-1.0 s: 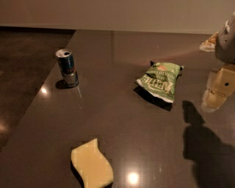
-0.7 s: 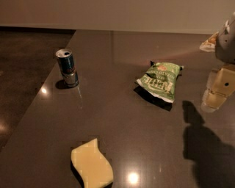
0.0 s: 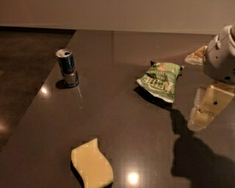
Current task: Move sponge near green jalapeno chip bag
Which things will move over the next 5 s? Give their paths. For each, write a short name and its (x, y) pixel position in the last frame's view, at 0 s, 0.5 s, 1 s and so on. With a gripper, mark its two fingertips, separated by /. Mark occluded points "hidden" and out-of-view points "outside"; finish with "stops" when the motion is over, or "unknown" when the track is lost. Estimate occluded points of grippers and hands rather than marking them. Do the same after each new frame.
yellow sponge: (92, 166) (92, 166) (92, 166) (92, 166) (92, 166) (92, 166) (92, 158) (99, 142) (117, 117) (143, 98) (154, 95)
robot gripper: (186, 60)/(193, 128) (160, 77)/(168, 150) (136, 91)/(143, 170) (118, 105)/(126, 179) (101, 118)/(109, 187) (97, 124)/(104, 187) (97, 131)/(101, 178) (105, 128)/(106, 160) (123, 107)/(124, 133) (149, 89)/(148, 111) (160, 86)/(159, 107)

